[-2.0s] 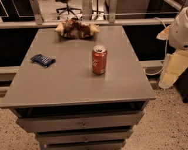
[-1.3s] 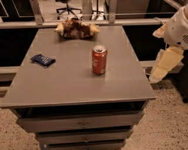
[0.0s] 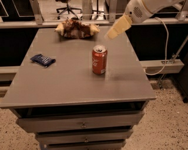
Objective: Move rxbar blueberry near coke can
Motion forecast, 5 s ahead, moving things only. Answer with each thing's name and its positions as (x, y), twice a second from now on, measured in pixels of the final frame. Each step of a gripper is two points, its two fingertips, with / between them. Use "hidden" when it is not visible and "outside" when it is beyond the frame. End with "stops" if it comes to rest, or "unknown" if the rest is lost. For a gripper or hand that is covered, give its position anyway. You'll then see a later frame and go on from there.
robot gripper with yellow fingers: (106, 39)/(107, 36) (92, 35)/(94, 32) (81, 33)/(83, 30) (79, 34)/(81, 32) (71, 37)/(73, 34) (58, 40)/(61, 37) (50, 44)/(53, 40) (45, 47)/(49, 43) (41, 51)/(45, 47) (38, 56)/(42, 51) (36, 60)/(40, 54)

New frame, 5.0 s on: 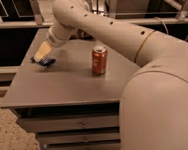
blue rxbar blueberry bar: (43, 61) (43, 61) (43, 60) (44, 60) (48, 56) (55, 52) (62, 48) (72, 48) (79, 49) (80, 53) (80, 56)
robot gripper with yellow fingers: (36, 60)/(40, 54) (35, 64)/(42, 56) (38, 65)/(45, 57) (42, 65)/(47, 57) (47, 60)/(51, 54) (54, 55)/(57, 50) (62, 51)/(64, 46) (71, 51)/(73, 46) (78, 52)/(81, 47) (80, 55)/(83, 50) (80, 58)/(83, 53)

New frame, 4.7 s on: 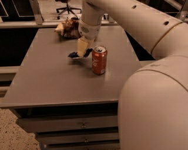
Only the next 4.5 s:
blue rxbar blueberry bar: (80, 54) (79, 57) (79, 59) (82, 63) (84, 65) stops
robot gripper with yellow fingers: (80, 56)/(83, 51) (80, 60)/(82, 54) (80, 62)/(82, 56) (80, 62)/(84, 57) (78, 63)/(89, 54) (72, 63)/(91, 50) (72, 56)/(88, 44) (76, 49)/(89, 38) (87, 35)/(98, 26) (94, 24)/(104, 16)

